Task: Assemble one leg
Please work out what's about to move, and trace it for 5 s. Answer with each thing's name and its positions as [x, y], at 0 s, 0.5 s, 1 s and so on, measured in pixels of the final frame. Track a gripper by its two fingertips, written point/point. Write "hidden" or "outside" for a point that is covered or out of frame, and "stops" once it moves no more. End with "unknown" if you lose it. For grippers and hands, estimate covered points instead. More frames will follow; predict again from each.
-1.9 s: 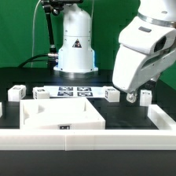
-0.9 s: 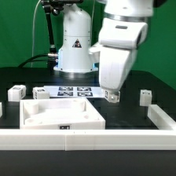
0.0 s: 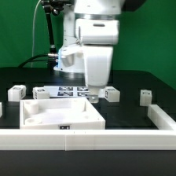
white square tabletop: [59, 115] [59, 115] [59, 115] [59, 115] [59, 115] [59, 116] [63, 117] [76, 117] [99, 117] [112, 119] [121, 120]
gripper: [91, 100]/[89, 90] [76, 101]/[71, 91] [68, 103]/[63, 93] [57, 109]/[54, 99] [56, 113]/[53, 103] [55, 109]/[54, 106] [55, 108]/[54, 107] [81, 108]/[81, 107] [97, 108]/[97, 107] [108, 109]/[108, 108] [115, 111]/[115, 110]

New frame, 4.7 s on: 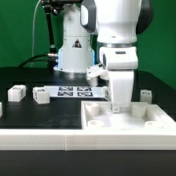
gripper: [114, 110]/[114, 109] [116, 112]/[114, 109] [116, 115]/[113, 106] [117, 111]/[115, 101] [120, 94]/[120, 87] [116, 93]/[127, 88] [130, 92]/[151, 88] [131, 91]/[155, 89] [133, 92]/[158, 91] [135, 91]/[160, 90] [134, 91]/[159, 92]

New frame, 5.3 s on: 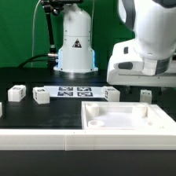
white table leg with tags: [146, 98] [146, 98] [146, 98] [146, 98] [145, 94] [143, 78] [143, 75] [142, 75] [142, 76] [141, 76] [145, 81]
gripper: [132, 92]/[157, 93] [132, 96]/[156, 97] [134, 99]/[157, 100] [140, 99]/[150, 100] [140, 99]/[150, 100] [136, 75]/[147, 75] [138, 80]/[149, 79] [133, 72]/[145, 70] [135, 70]/[147, 68] [135, 69]/[149, 67] [135, 73]/[149, 72]

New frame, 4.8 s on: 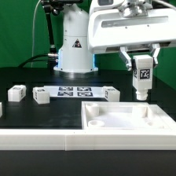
white table leg with tags: [143, 76] [147, 88] [161, 100] [156, 107] [156, 109] stops
gripper: [135, 69]/[149, 68] [144, 79]/[158, 78] [153, 92]/[168, 90] [149, 98]/[163, 96] [150, 102]/[165, 101] [141, 104]/[171, 101] [141, 104]/[172, 101] [146, 98]/outside [142, 99]/[173, 92] [142, 99]/[172, 93] [149, 97]/[164, 94]

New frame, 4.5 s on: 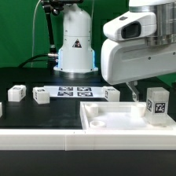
gripper: [142, 99]/[172, 93] [149, 97]/[164, 94] [149, 97]/[166, 96] [154, 96]/[168, 98] [151, 95]/[173, 100] [145, 95]/outside [142, 99]/[174, 98] [143, 100]/[167, 97] [149, 100]/[163, 98] [149, 100]/[165, 101] [152, 99]/[163, 103]

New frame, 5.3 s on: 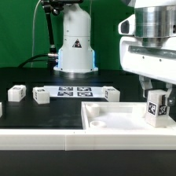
gripper: [151, 98]/[166, 103] [144, 98]/outside [144, 100]/outside [139, 102]/[171, 101] [148, 102]/[163, 101] [146, 103]/[162, 104] [149, 103]/[162, 106] [149, 102]/[160, 106] [147, 100]/[172, 108] [146, 101]/outside [146, 104]/outside

